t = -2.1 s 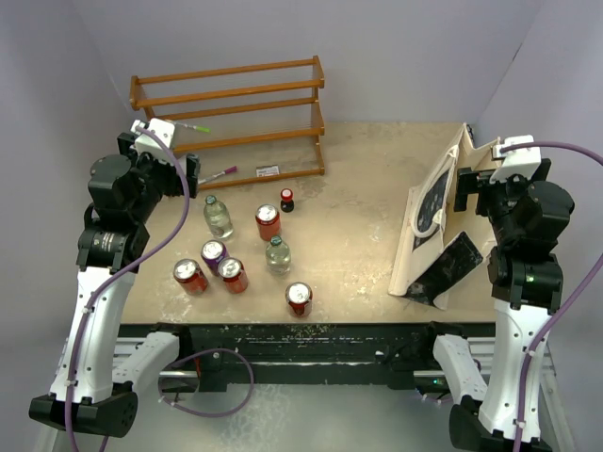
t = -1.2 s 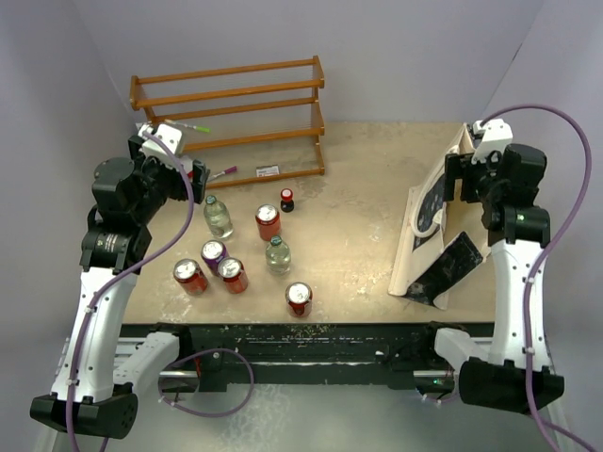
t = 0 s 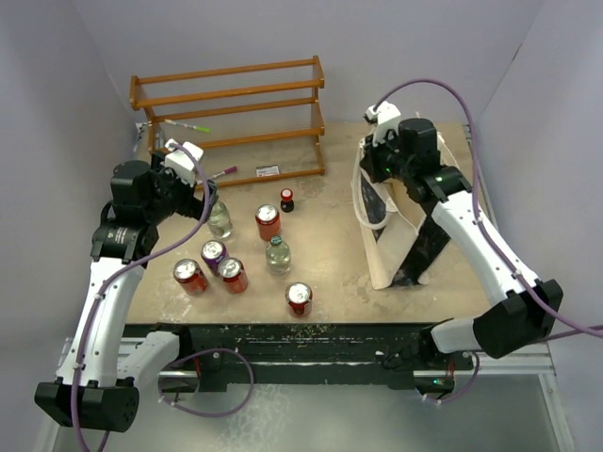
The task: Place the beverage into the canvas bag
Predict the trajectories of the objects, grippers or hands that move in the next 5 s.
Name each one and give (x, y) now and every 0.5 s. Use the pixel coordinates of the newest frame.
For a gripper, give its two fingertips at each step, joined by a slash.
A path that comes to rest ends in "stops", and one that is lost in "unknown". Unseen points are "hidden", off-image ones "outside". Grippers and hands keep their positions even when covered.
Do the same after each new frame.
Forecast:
canvas bag: (406, 209) (390, 198) stops
red soda can: (269, 222) (269, 222) (269, 222) (269, 222) (269, 222) (268, 223) (266, 223) (266, 216) (309, 146) (383, 133) (396, 168)
left gripper: (206, 221)/(216, 200) (212, 231)/(225, 209) (204, 230)/(217, 209) (191, 225)/(201, 204) (187, 223)/(195, 201) (187, 223)/(195, 201) (187, 222)/(196, 200) (187, 219)/(198, 197) (204, 197)/(217, 177) (257, 186)/(275, 171) (325, 186)/(344, 180)
right gripper: (367, 176)/(365, 170) (352, 175)/(345, 165) (338, 192)/(320, 177) (298, 218)/(277, 203) (271, 228)/(252, 211) (269, 230)/(251, 212) (268, 230)/(251, 212) (268, 223)/(251, 206) (318, 165)/(303, 141) (388, 151)/(379, 126) (397, 176)/(390, 158)

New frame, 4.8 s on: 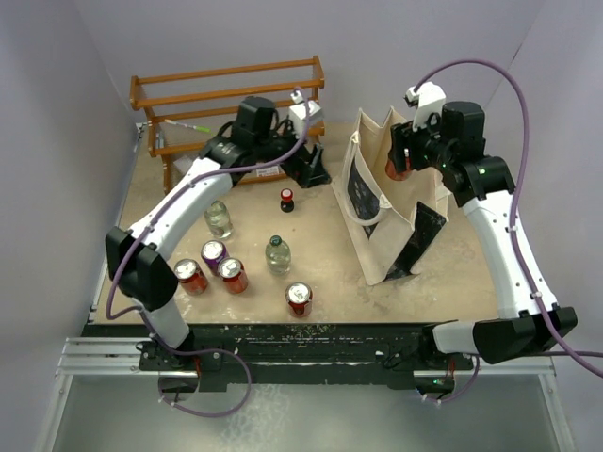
canvas bag: (391, 197) (392, 198) (392, 200) (393, 206) (384, 211) (379, 207) (379, 206) (382, 205) stops
red soda can: (399, 164) (394, 170) (390, 172) (384, 171) (364, 185) (365, 175) (364, 182) (362, 186) (363, 191) (359, 195) (359, 194)
left gripper: (310, 187)/(331, 180) (335, 184)/(350, 179) (352, 182)/(359, 178) (359, 188)/(361, 184) (344, 189)/(346, 185) (336, 192)/(338, 188) stops
right gripper: (399, 172)/(393, 153) (397, 179)/(388, 160) (396, 182)/(386, 163) (393, 183)/(382, 163) (370, 196)/(359, 178) (368, 186)/(357, 169) (365, 191)/(356, 174) (363, 197)/(353, 179) (366, 206)/(355, 186) (363, 209)/(348, 188) (362, 207)/(348, 186)

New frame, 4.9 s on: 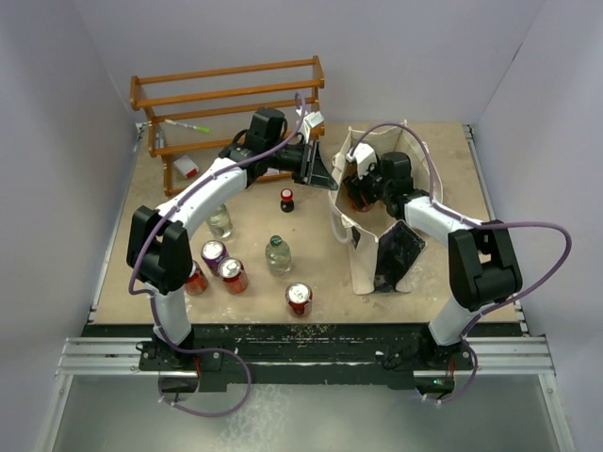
red cola can: (299, 299) (299, 299) (299, 299) (299, 299) (299, 299) (299, 299) (299, 299) (299, 299) (296, 291) (290, 268) (283, 244)
left gripper: (336, 190)/(338, 186) (336, 190)/(338, 186) (336, 189)/(338, 186) (337, 189)/(339, 185) (340, 187)/(343, 182) (292, 156)/(300, 150) (240, 143)/(251, 136) (224, 144)/(235, 136) (220, 147)/(231, 138) (222, 148)/(233, 140) (223, 150)/(235, 142)
right gripper: (362, 207)/(348, 186) (362, 206)/(348, 185) (362, 201)/(348, 181) (364, 193)/(351, 172) (374, 176)/(363, 153) (371, 197)/(346, 177) (336, 270)/(315, 255) (318, 301)/(299, 285) (310, 303)/(291, 285) (303, 282)/(288, 261) (297, 261)/(286, 237)

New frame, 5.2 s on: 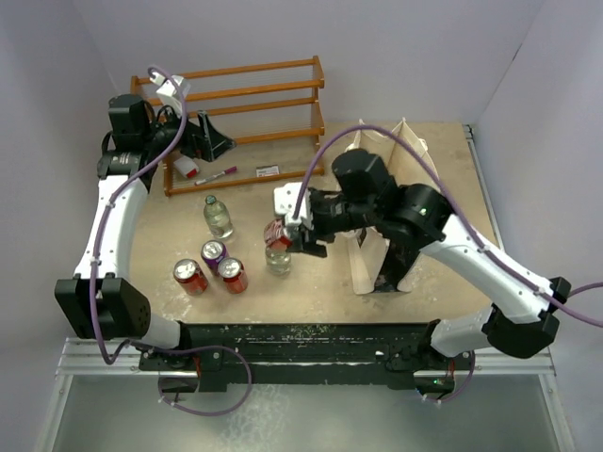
red soda can: hidden (364, 193) (364, 193) (364, 193) (364, 194) (364, 195) (364, 195) (363, 195) (362, 194) (360, 195) (367, 208)
red cola can: (280, 234) (350, 167) (396, 162) (398, 176) (392, 183) (386, 190) (385, 193) (384, 193) (383, 191) hidden hidden
left gripper: (224, 151)/(236, 143) (267, 164)/(278, 157) (327, 185)/(335, 180) (351, 195)/(356, 190) (349, 196)/(353, 191) (348, 197)/(351, 193) stops
right gripper: (294, 250)/(285, 226) (361, 190)/(349, 163) (404, 185)/(391, 158) (405, 196)/(391, 171) (398, 201)/(383, 176) (390, 206)/(375, 181) (389, 209)/(374, 185) (387, 209)/(372, 185) (385, 206)/(370, 182) (382, 204)/(368, 181) (380, 205)/(364, 182)

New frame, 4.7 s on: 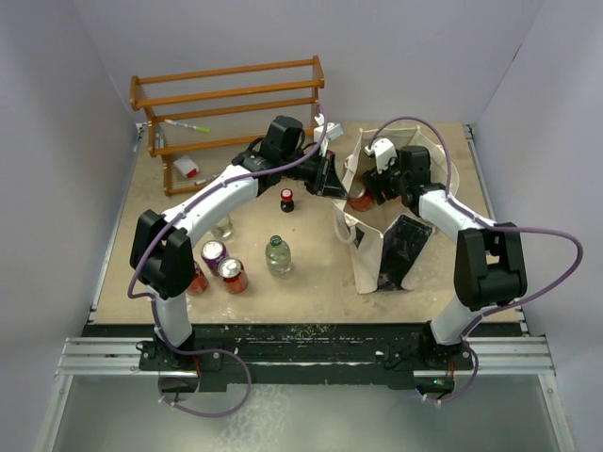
red soda can: (359, 196) (374, 218) (373, 218) (373, 219) (375, 219) (376, 219) hidden hidden hidden hidden (376, 219)
clear bottle with green cap: (278, 256) (278, 256) (278, 256) (278, 256) (278, 256) (278, 256) (278, 256) (278, 256) (278, 256) (284, 258) (287, 215)
left gripper: (345, 199)/(348, 195) (345, 200)/(348, 196) (345, 200)/(348, 196) (346, 200)/(349, 196) (348, 198)/(353, 194) (289, 185)/(305, 172) (219, 175)/(240, 154) (198, 178)/(216, 153) (198, 180)/(217, 155) (202, 180)/(222, 156) (210, 174)/(231, 155)
right gripper: (380, 203)/(366, 181) (380, 207)/(363, 184) (381, 208)/(363, 184) (385, 195)/(370, 169) (395, 179)/(383, 151) (368, 191)/(348, 170) (326, 226)/(299, 215) (300, 252)/(273, 240) (289, 252)/(270, 243) (291, 251)/(275, 244) (298, 216)/(283, 207)

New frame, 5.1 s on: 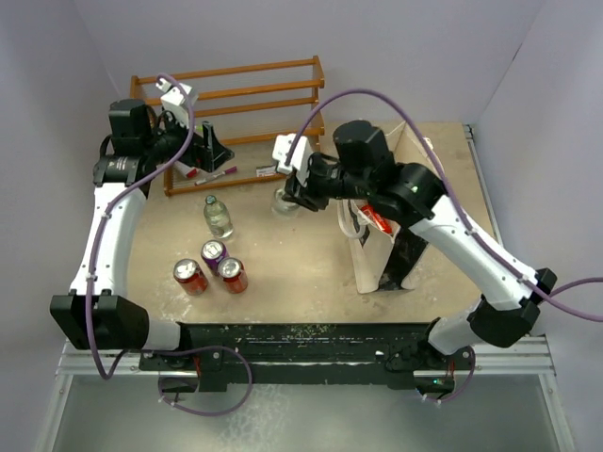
clear bottle with green cap: (287, 200) (341, 144) (404, 164) (398, 185) (381, 197) (373, 208) (371, 211) (370, 213) stops
left gripper: (213, 171)/(234, 154) (250, 178)/(275, 166) (317, 185)/(334, 181) (354, 196)/(358, 192) (354, 196)/(357, 192) (352, 198)/(355, 194) (351, 200)/(354, 196) stops
right gripper: (300, 203)/(285, 194) (354, 147)/(340, 133) (413, 159)/(402, 145) (406, 179)/(396, 167) (389, 193)/(378, 182) (379, 207)/(368, 198) (376, 211)/(365, 203) (375, 213)/(363, 205) (373, 214)/(362, 207) stops

